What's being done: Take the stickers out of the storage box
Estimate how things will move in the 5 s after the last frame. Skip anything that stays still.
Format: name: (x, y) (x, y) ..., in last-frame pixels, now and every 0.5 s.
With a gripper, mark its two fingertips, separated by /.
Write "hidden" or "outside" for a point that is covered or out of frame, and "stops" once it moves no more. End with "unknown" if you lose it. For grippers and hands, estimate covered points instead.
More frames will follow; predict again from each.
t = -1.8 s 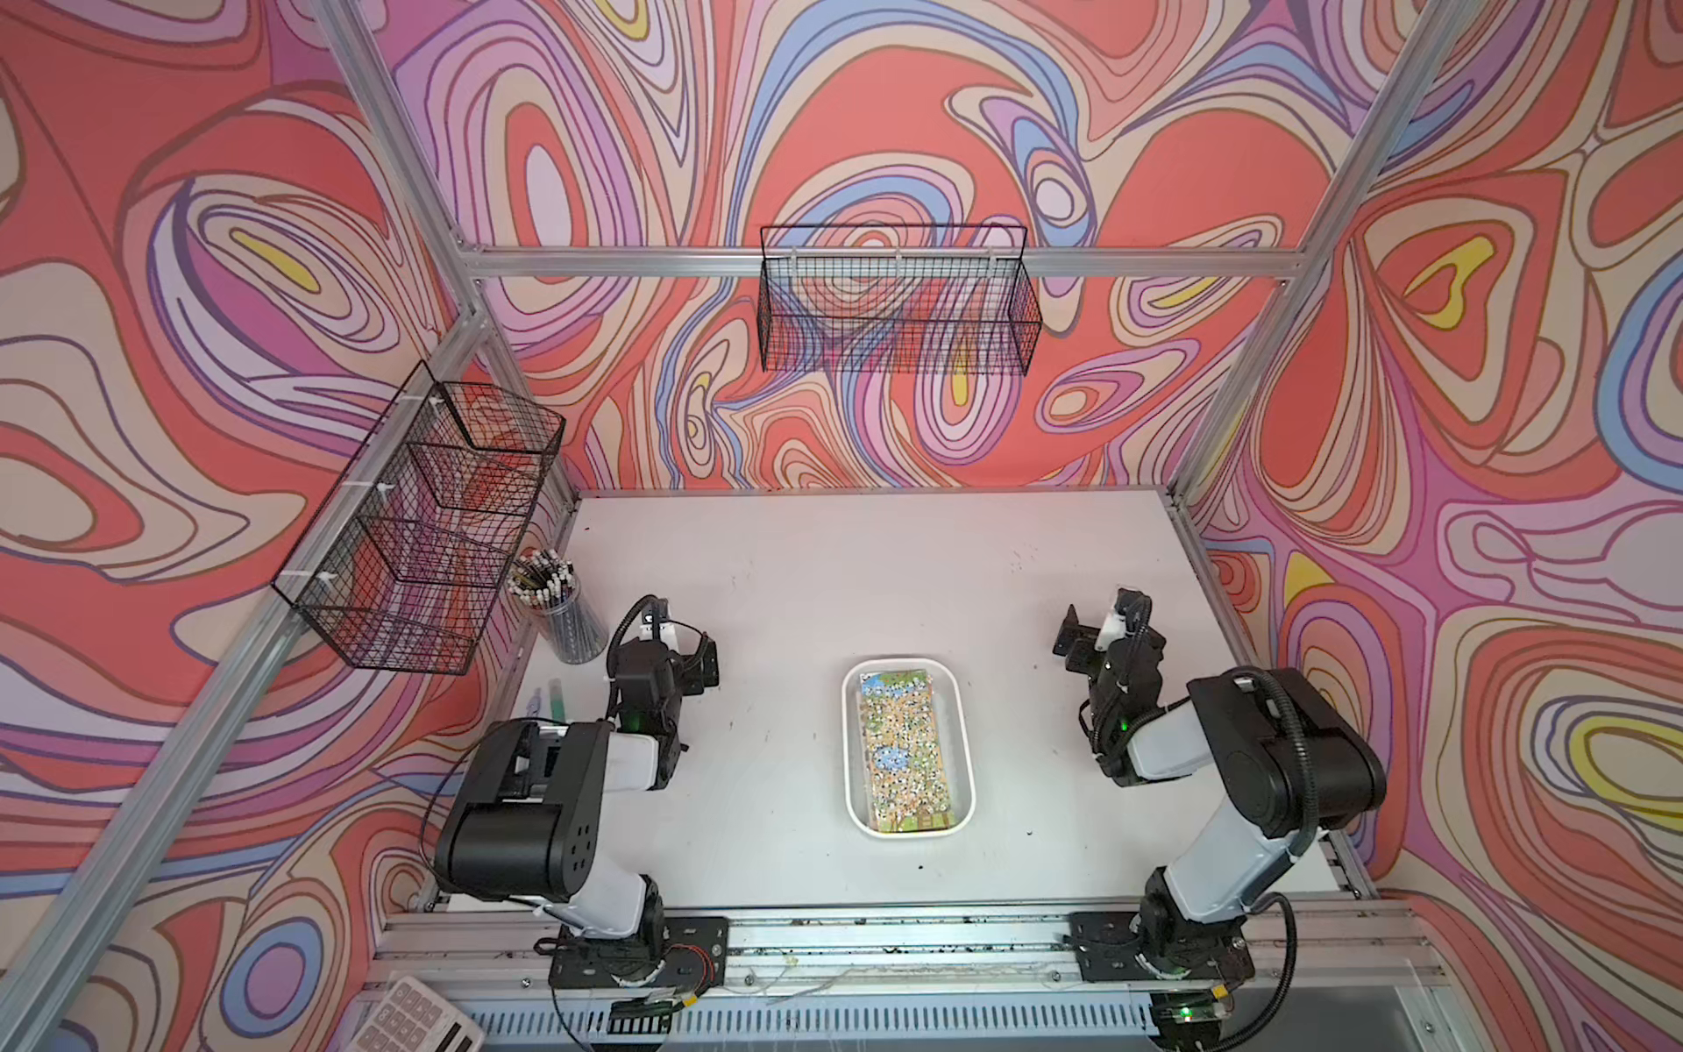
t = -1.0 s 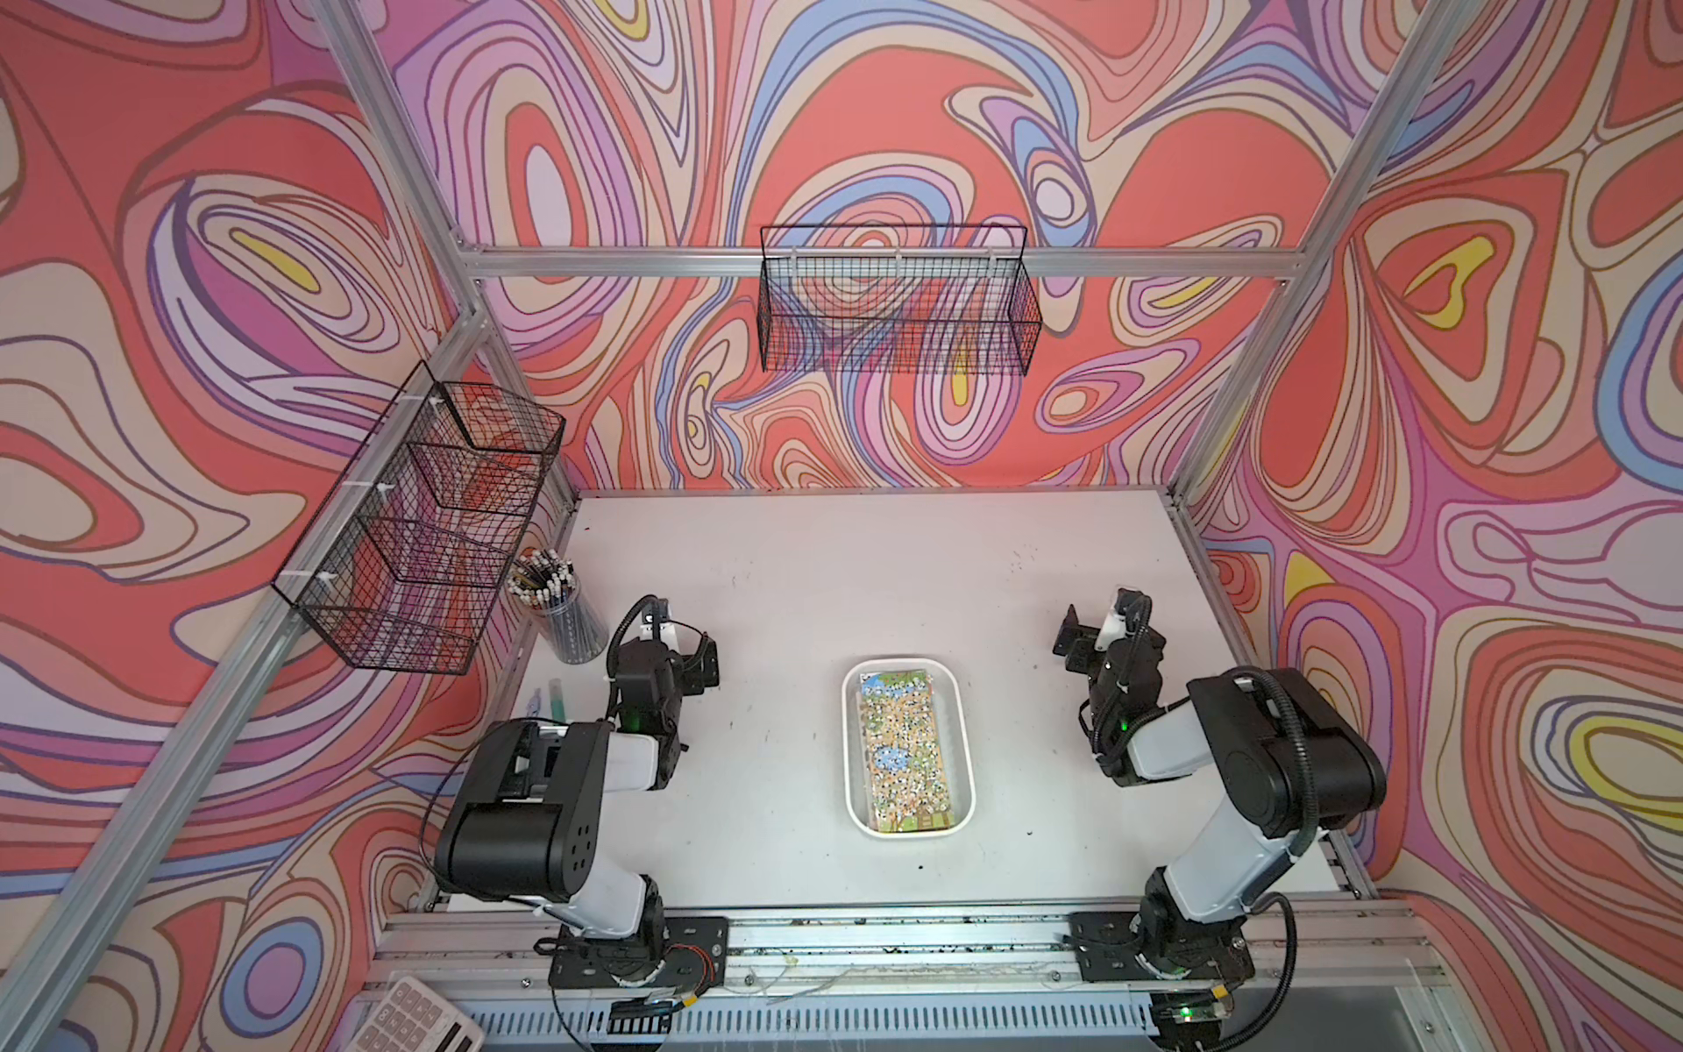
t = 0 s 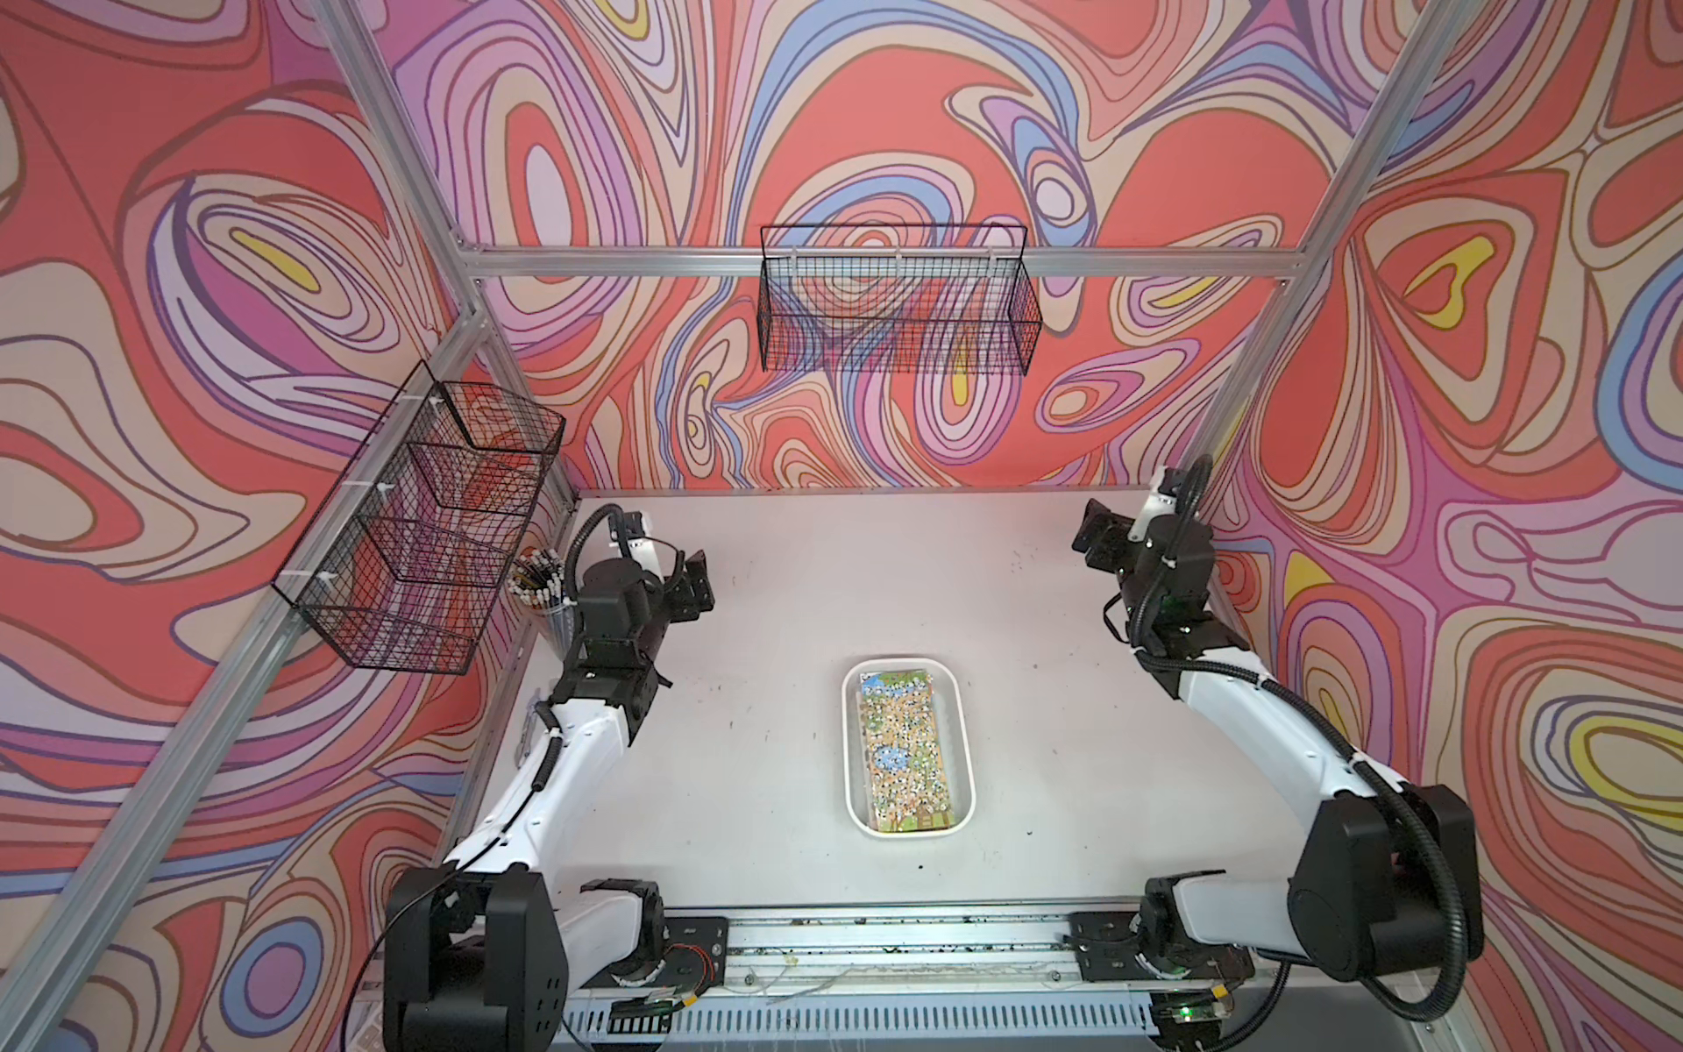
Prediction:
robot's left gripper: (645, 564)/(702, 558) (708, 635)/(769, 626) (766, 705)/(816, 701) (839, 720)/(878, 720) (863, 729)/(893, 727) (870, 741)/(898, 738) (866, 739)/(896, 737) (870, 740)/(903, 738) (868, 741)/(903, 739) (878, 741)/(909, 738) (882, 741)/(907, 736)
robot's right gripper: (1091, 505)/(1150, 521) (999, 573)/(1051, 580) (980, 689)/(1008, 692) (960, 723)/(981, 723) (957, 731)/(962, 731) stops

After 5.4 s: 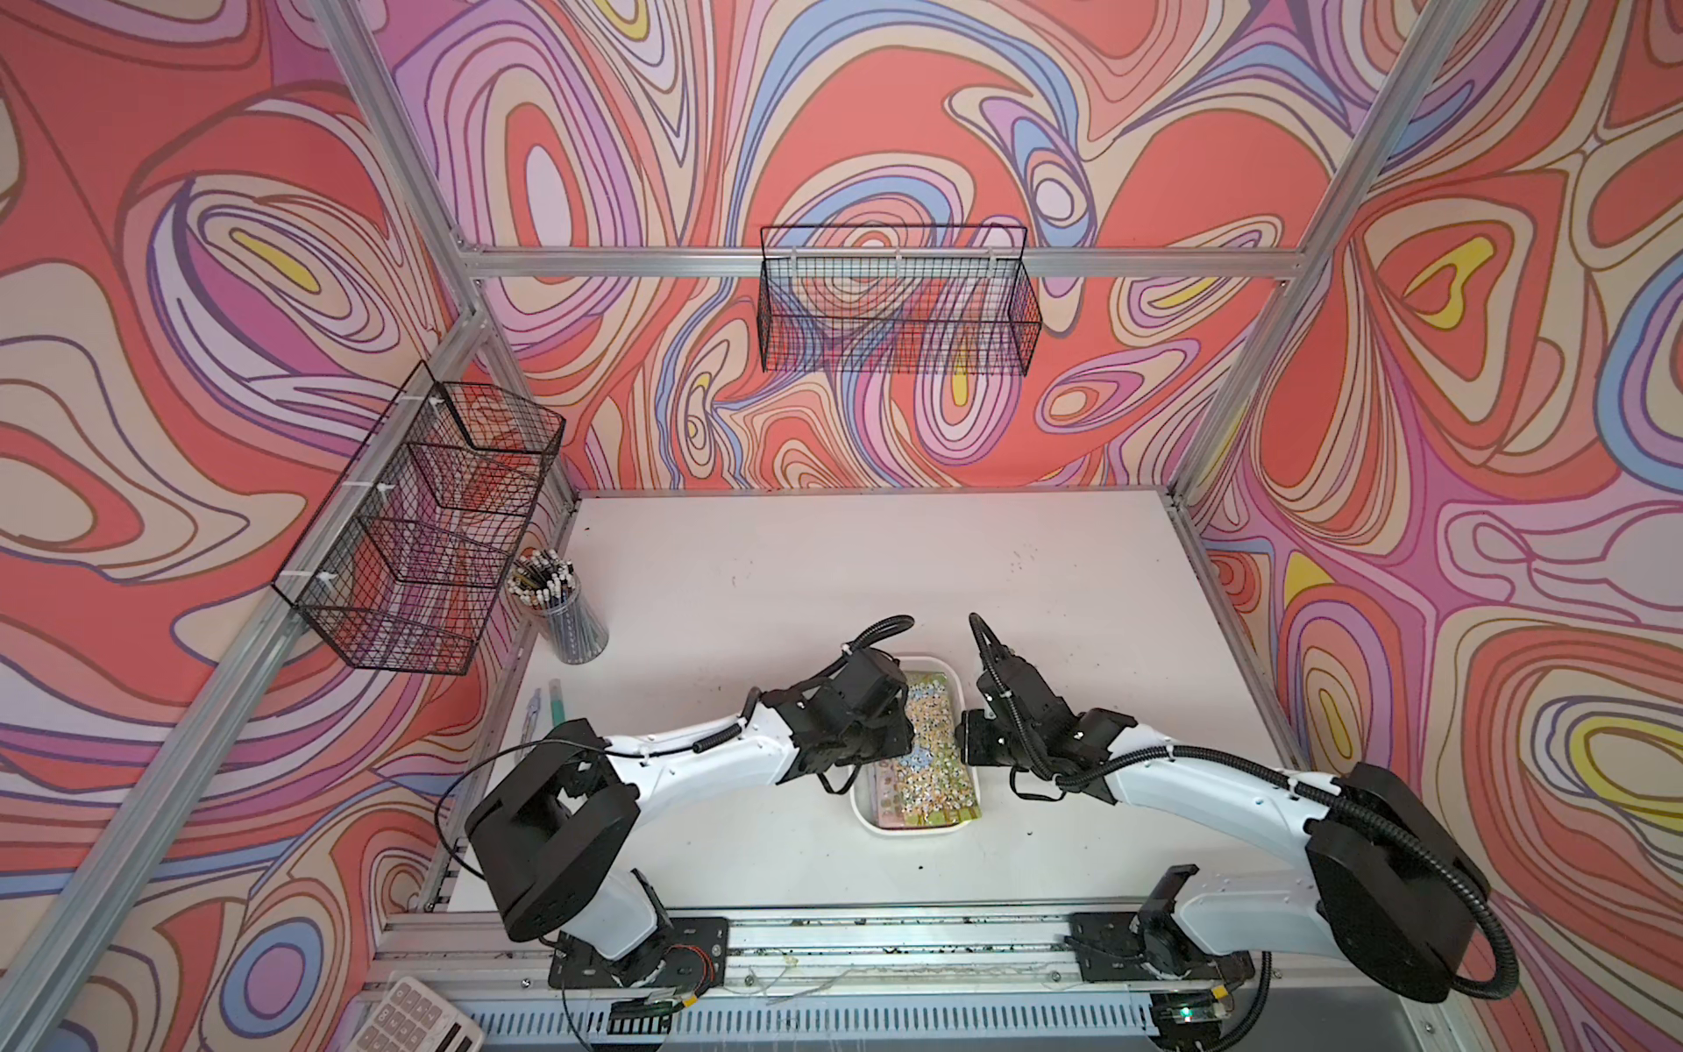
yellow-green sticker sheet: (926, 747) (931, 744) (930, 747) (916, 725) (852, 626) (795, 578) (778, 555) stops
robot's left gripper: (892, 736)/(913, 732) (902, 719)/(927, 711) (911, 733)/(925, 729) (917, 721)/(917, 721) (836, 603)/(837, 603) (786, 558)/(786, 558) (766, 519)/(766, 519) (769, 527)/(769, 527) (758, 528)/(773, 520) (736, 540)/(766, 527) (758, 489)/(789, 480)

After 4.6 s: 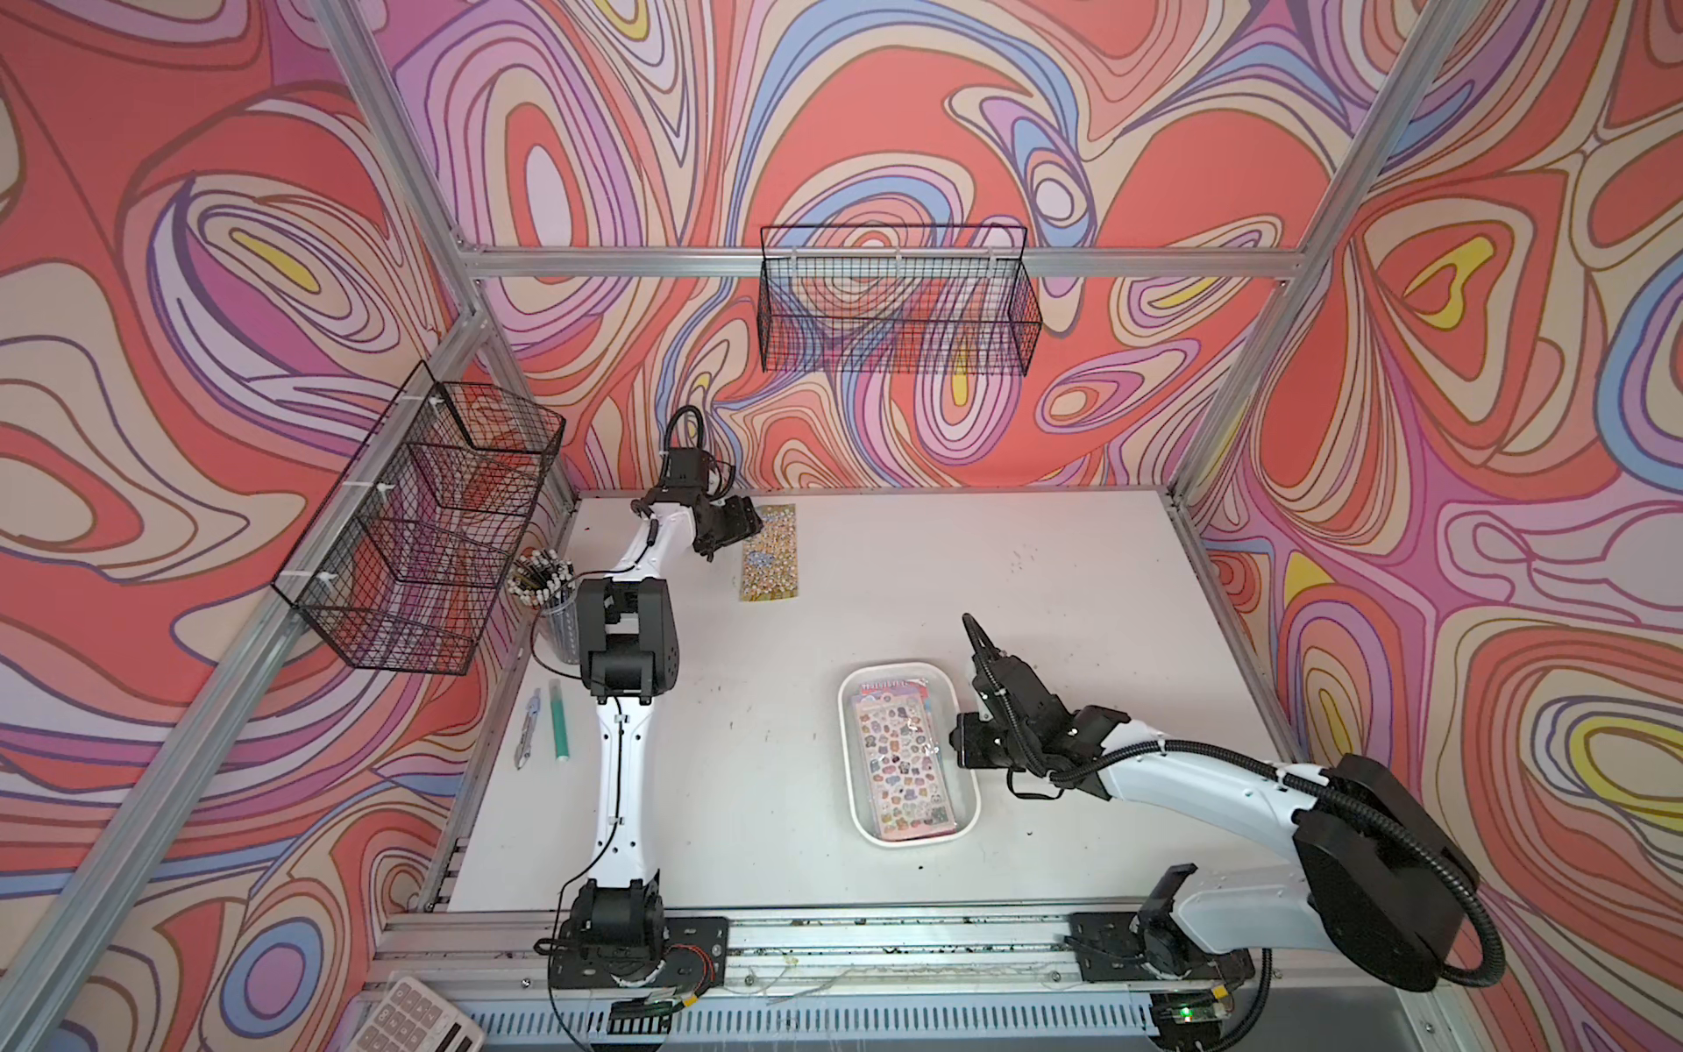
robot's left gripper: (731, 537)/(763, 523) (783, 498)/(812, 490) (852, 630)/(877, 627) (861, 716)/(890, 714) (871, 735)/(903, 734) (870, 746)/(904, 745) (884, 746)/(920, 744) (888, 746)/(923, 743) (881, 756)/(921, 751) (894, 755)/(928, 746) (893, 748)/(918, 742)

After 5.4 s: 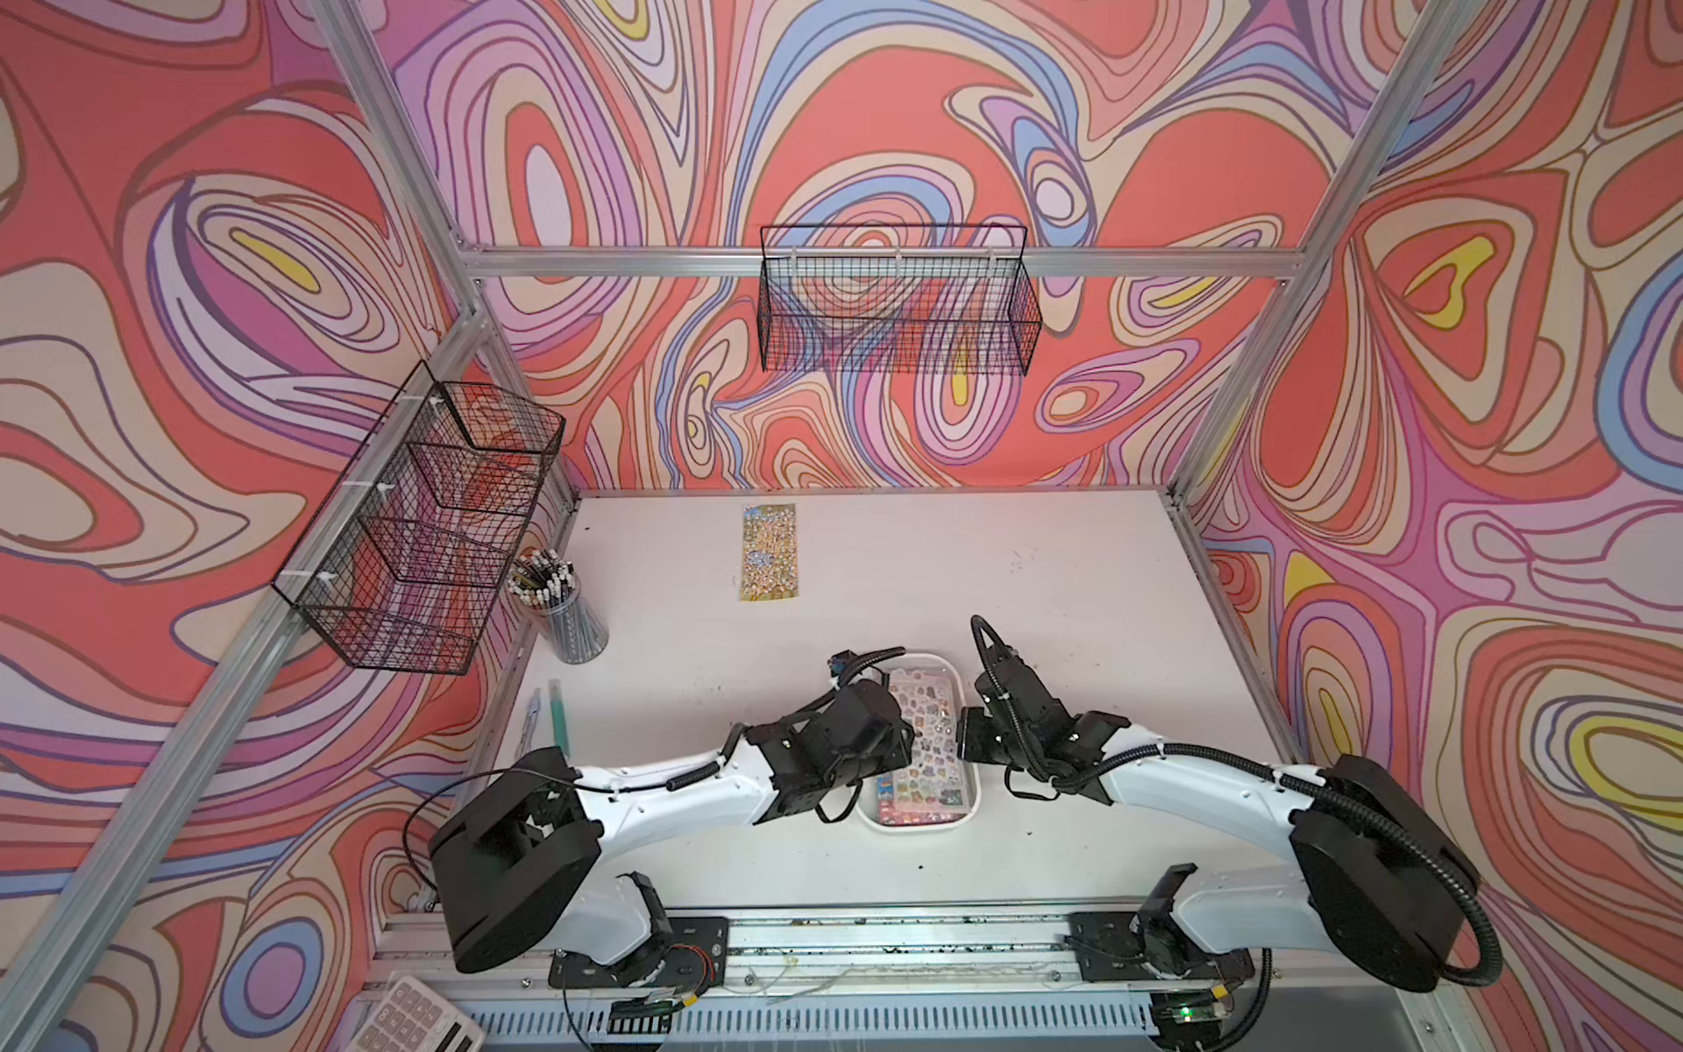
purple-pink sticker sheet: (926, 736) (926, 734) (925, 734) (922, 733) (920, 731) (919, 730) (909, 716) (888, 673) (870, 619) (868, 557) (867, 543)
robot's left gripper: (895, 739)/(913, 734) (917, 732)/(930, 728) (922, 730)/(925, 729) (906, 729)/(917, 727) (906, 725)/(909, 725) (908, 723)/(908, 723) (897, 705)/(897, 705) (873, 676)/(873, 676) (875, 587)/(875, 587) (874, 514)/(874, 514) (859, 519)/(859, 519)

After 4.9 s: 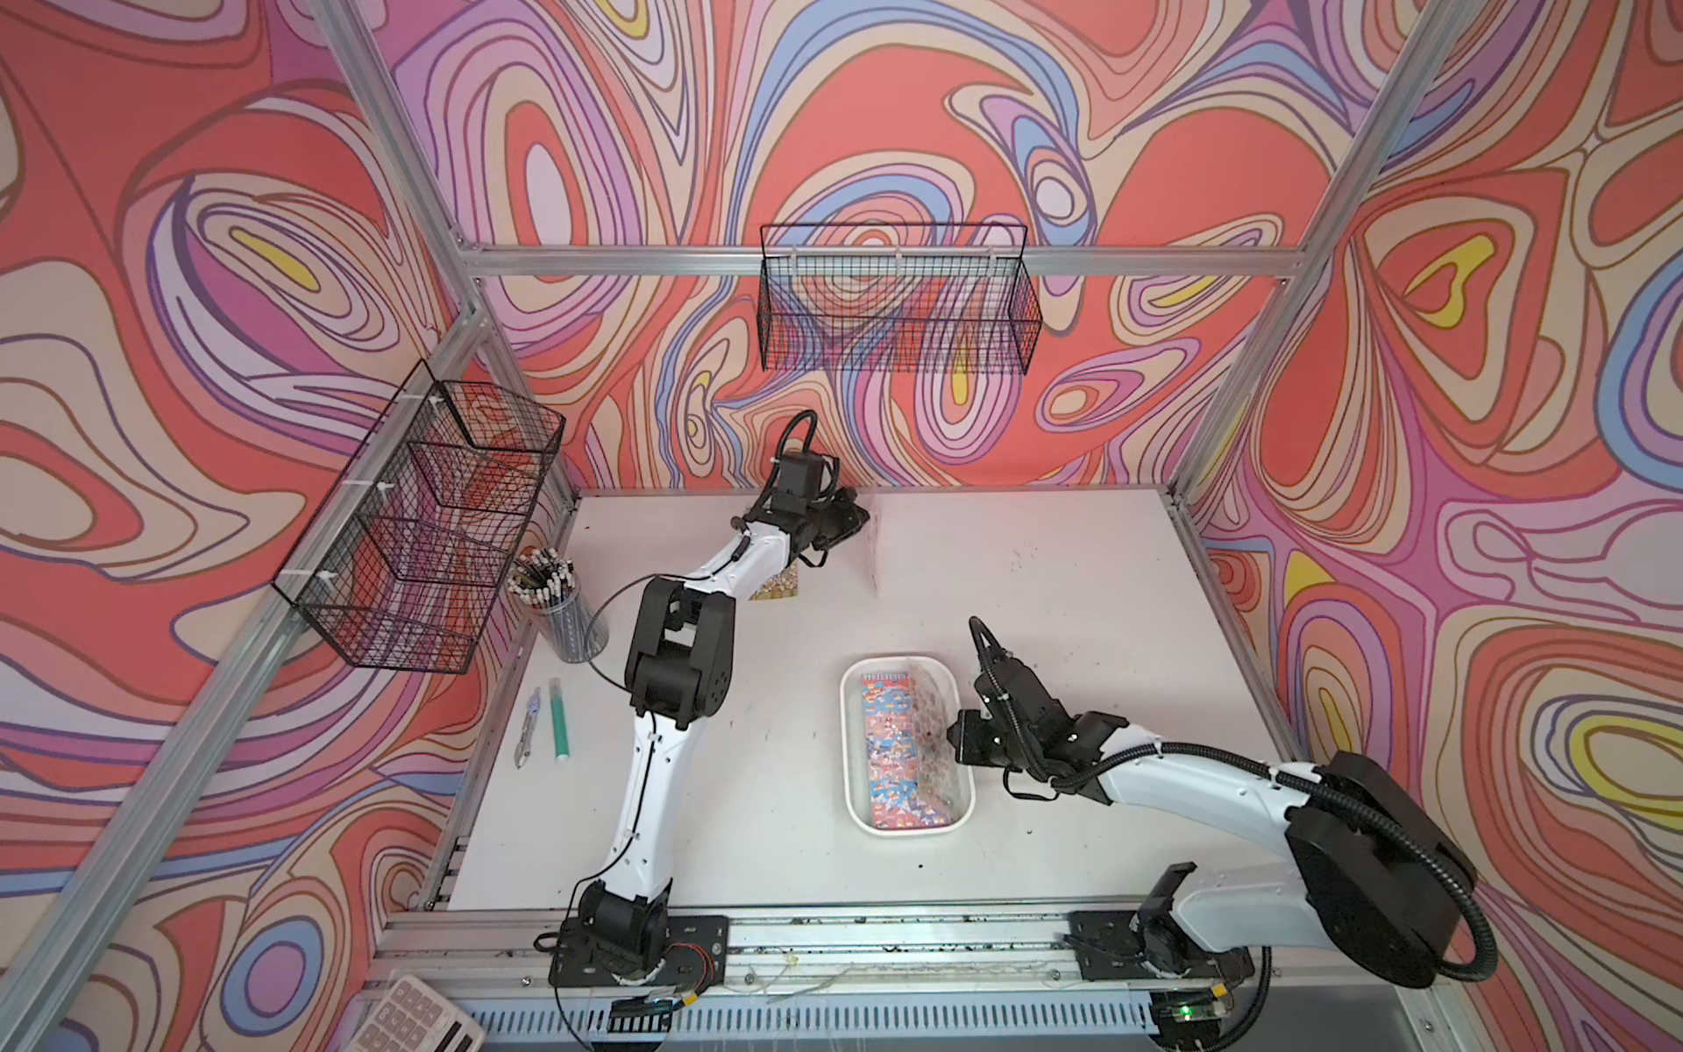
purple-pink sticker sheet: (870, 544) (855, 539) (847, 546) (835, 548) stops
robot's left gripper: (869, 515)/(869, 515) (833, 527)/(833, 527) (811, 547)/(811, 547) (802, 540)/(802, 540) (790, 530)/(803, 523) (778, 517)/(796, 509) (801, 586)/(821, 581) (786, 644)/(805, 638) (839, 698)/(857, 695) (870, 724)/(888, 722) (876, 737)/(896, 735)
robot's right gripper: (949, 735)/(953, 736) (950, 737)/(955, 738) (950, 737)/(955, 738) (950, 737)/(955, 738) (947, 738)/(962, 740) (950, 713)/(966, 714) (940, 716)/(940, 716) (905, 743)/(905, 743) (912, 713)/(929, 713) (947, 718)/(973, 718) (950, 740)/(977, 740)

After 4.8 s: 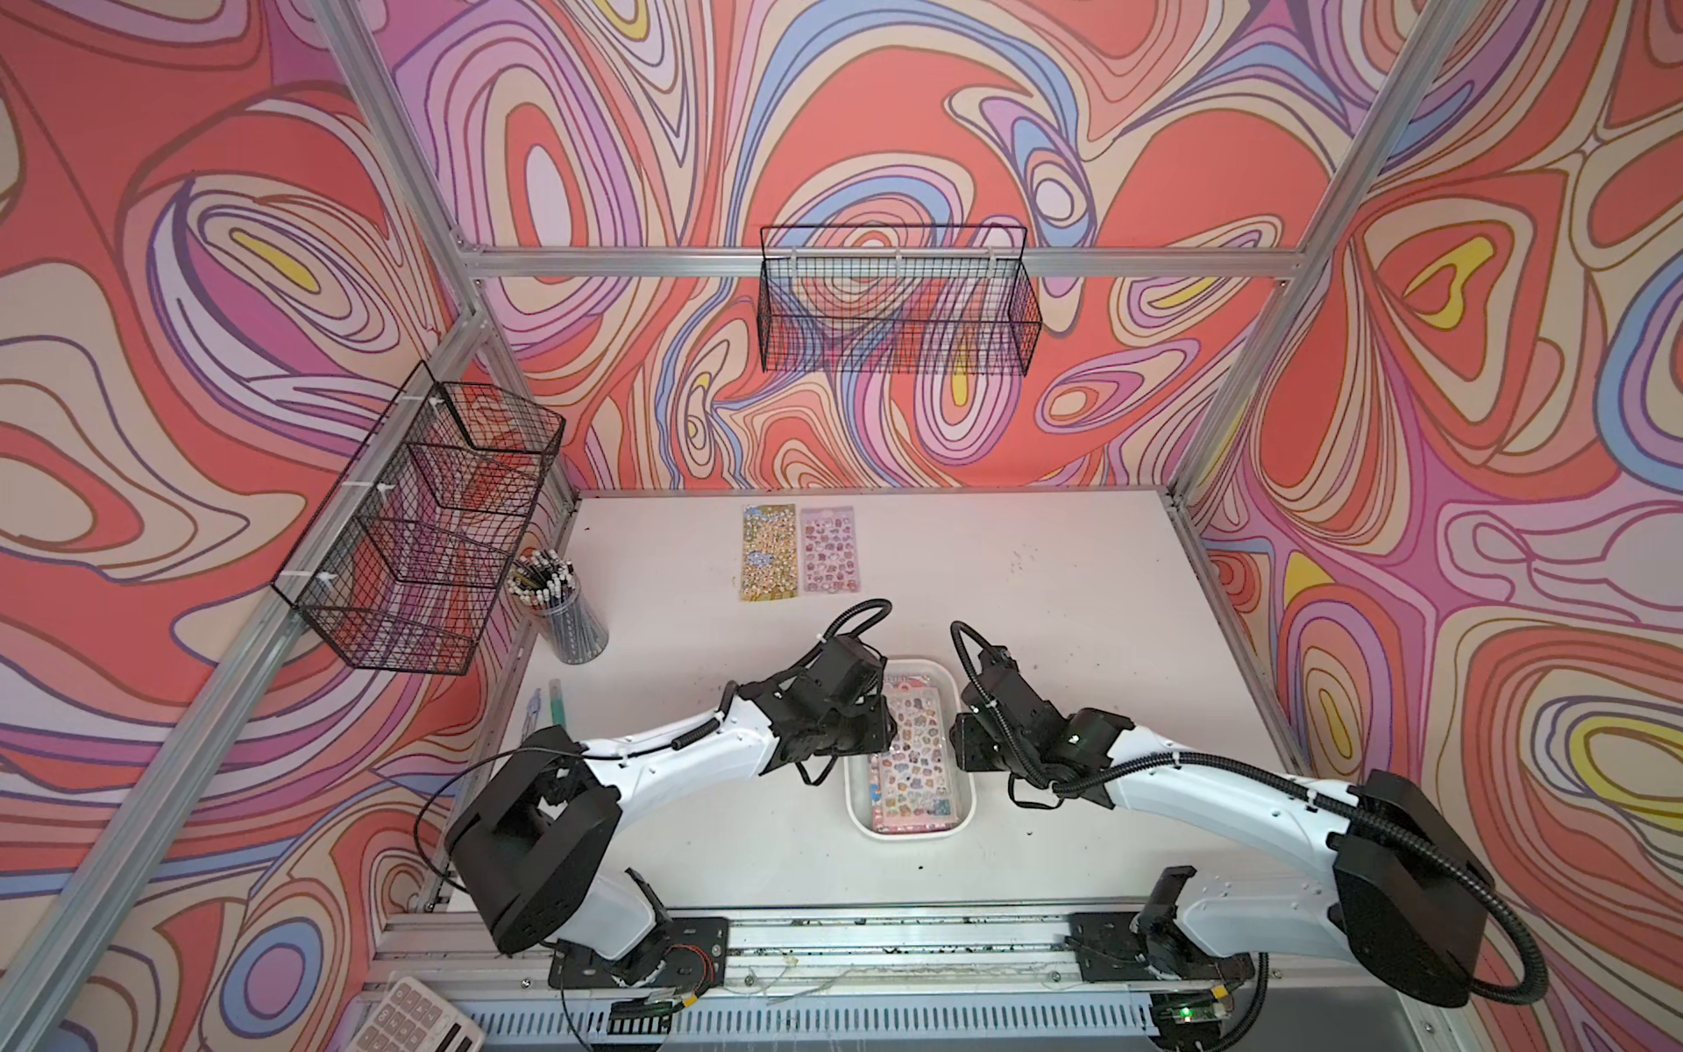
pale pink sticker sheet: (907, 747) (907, 747) (910, 746) (912, 741) (908, 727) (905, 713) (899, 679) (891, 595) (886, 552) stops
robot's left gripper: (876, 732)/(895, 729) (879, 736)/(900, 734) (880, 731)/(900, 729) (877, 735)/(898, 734) (895, 730)/(905, 729) (898, 720)/(898, 720) (882, 658)/(882, 658) (876, 568)/(876, 568) (876, 522)/(876, 522) (875, 512)/(875, 512) (876, 525)/(876, 525)
robot's right gripper: (952, 734)/(980, 734) (947, 746)/(972, 745) (950, 746)/(967, 746) (950, 747)/(965, 747) (948, 749)/(964, 749) (946, 746)/(966, 746) (949, 745)/(964, 744) (949, 745)/(963, 744) (943, 746)/(958, 745) stops

